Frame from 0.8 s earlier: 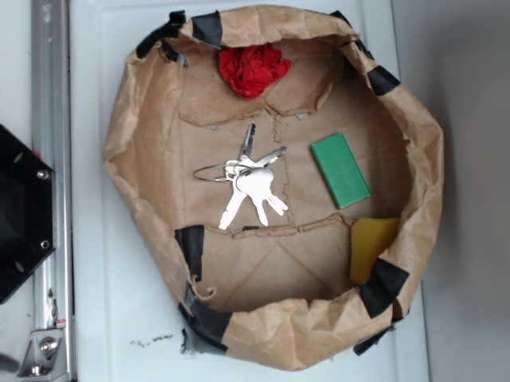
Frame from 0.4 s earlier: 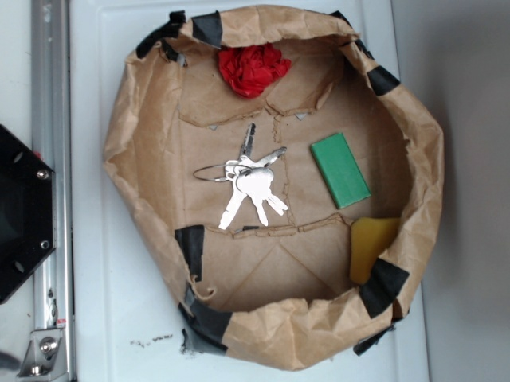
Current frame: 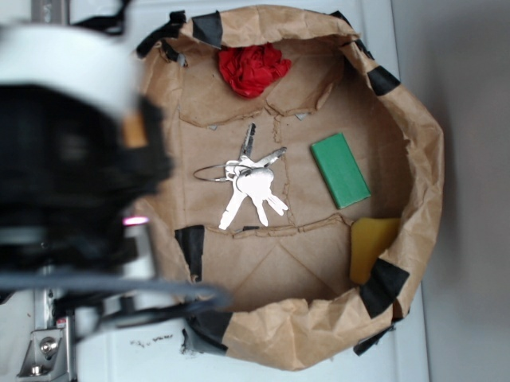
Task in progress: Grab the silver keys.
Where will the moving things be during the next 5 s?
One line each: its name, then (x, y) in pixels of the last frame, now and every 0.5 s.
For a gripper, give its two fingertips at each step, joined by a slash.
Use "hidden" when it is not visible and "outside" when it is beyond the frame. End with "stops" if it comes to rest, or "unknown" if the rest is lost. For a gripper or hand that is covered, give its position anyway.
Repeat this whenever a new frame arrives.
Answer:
robot's right gripper: (136, 125)/(154, 242) (224, 97)/(248, 183) (223, 91)/(247, 164) (222, 92)/(247, 165) (222, 98)/(245, 170) (227, 121)/(243, 192) (233, 137)/(246, 206) (227, 139)/(234, 203) (230, 150)/(235, 190) (229, 162)/(232, 180) (228, 156)/(231, 174)

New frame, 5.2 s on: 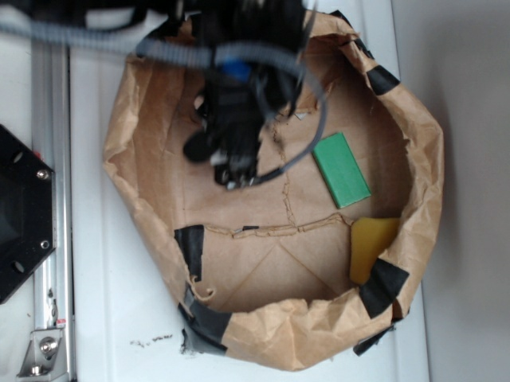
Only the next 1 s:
robot's right gripper: (232, 139)/(237, 158) (254, 128)/(260, 147) (230, 192)/(232, 213)

